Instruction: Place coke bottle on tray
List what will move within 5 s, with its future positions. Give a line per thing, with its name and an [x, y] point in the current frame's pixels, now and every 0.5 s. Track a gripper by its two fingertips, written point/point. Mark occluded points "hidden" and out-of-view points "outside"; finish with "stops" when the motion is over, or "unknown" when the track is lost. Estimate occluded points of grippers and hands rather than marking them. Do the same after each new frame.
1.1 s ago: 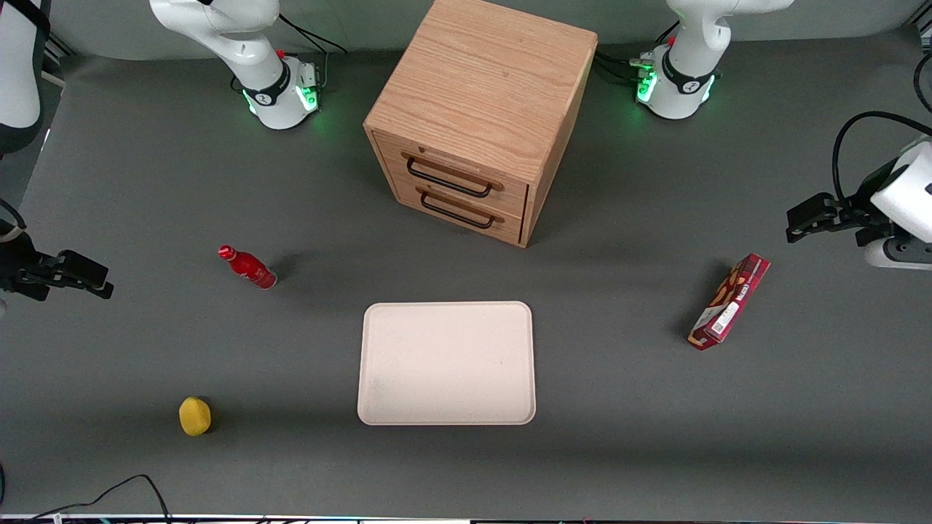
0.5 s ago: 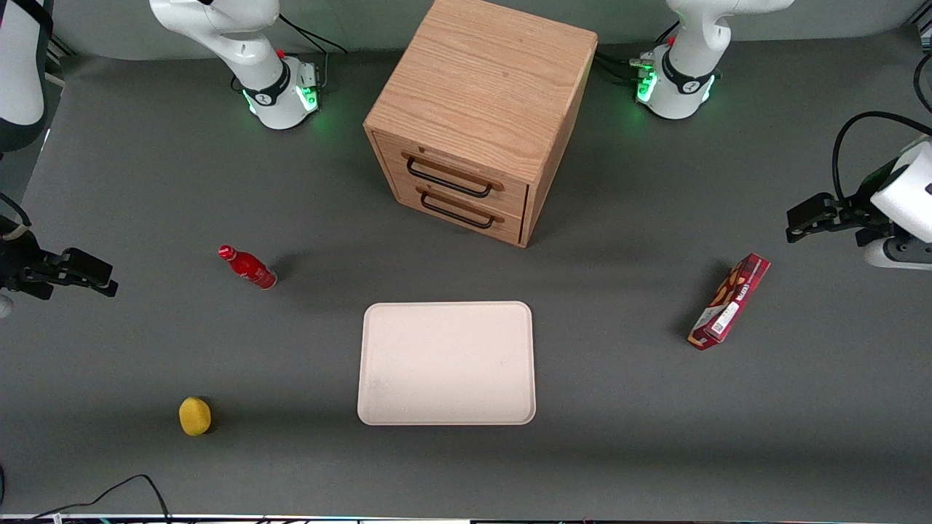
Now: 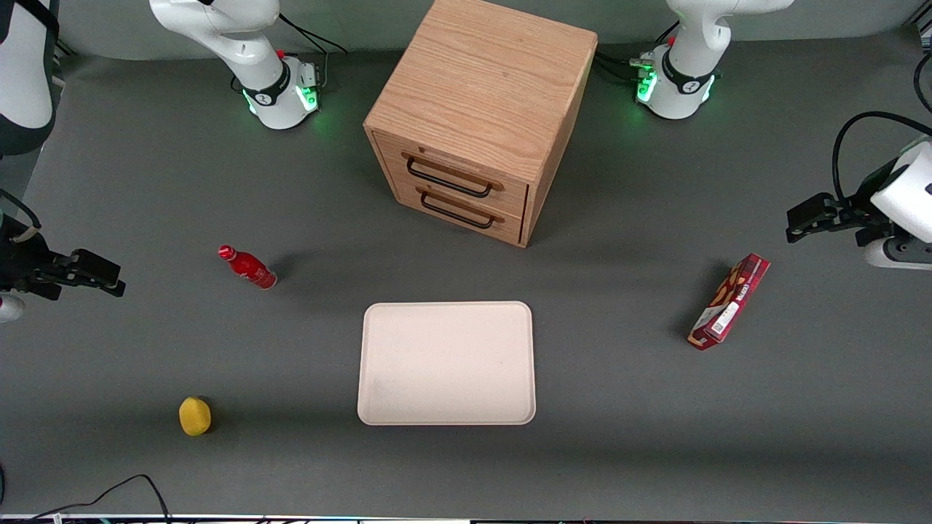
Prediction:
red coke bottle: [249, 268] [249, 268] [249, 268] [249, 268] [249, 268] [249, 268] [249, 268] [249, 268] [255, 272] [273, 285] [300, 306]
gripper: [62, 295]/[121, 292] [75, 295]/[132, 292] [77, 295]/[134, 292] [90, 292]/[145, 289] [158, 302]/[205, 297] [193, 275]/[233, 269] [208, 266]/[240, 262] [214, 259]/[241, 256] [215, 259]/[228, 257] [226, 262]/[239, 260] [264, 299]/[279, 296]

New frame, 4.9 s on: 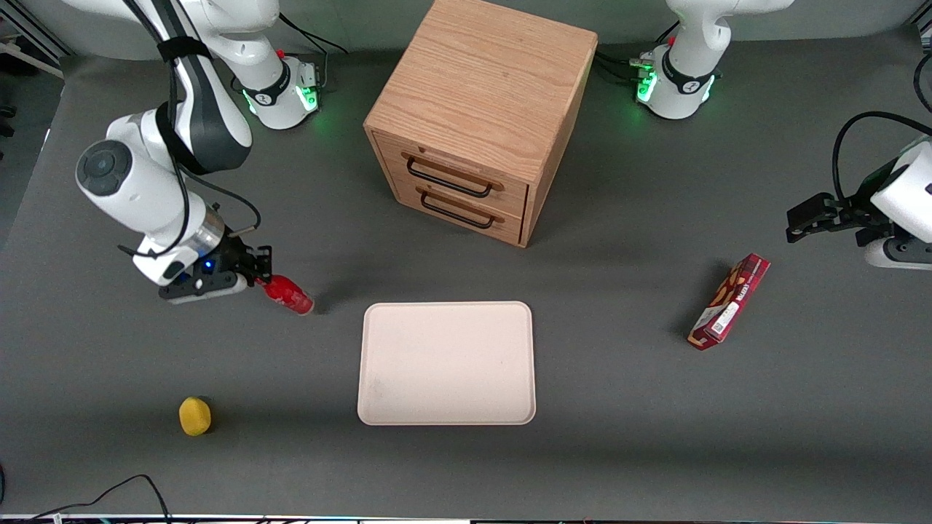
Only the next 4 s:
red coke bottle: [287, 294] [335, 339] [366, 369] [373, 379] stops
gripper: [255, 283]/[269, 281] [304, 342]/[319, 339] [342, 367]/[357, 365] [342, 372]/[366, 370] [298, 377]/[347, 375] [161, 348]/[216, 347] [84, 268]/[140, 270] [92, 251]/[146, 253] [88, 254]/[142, 255]

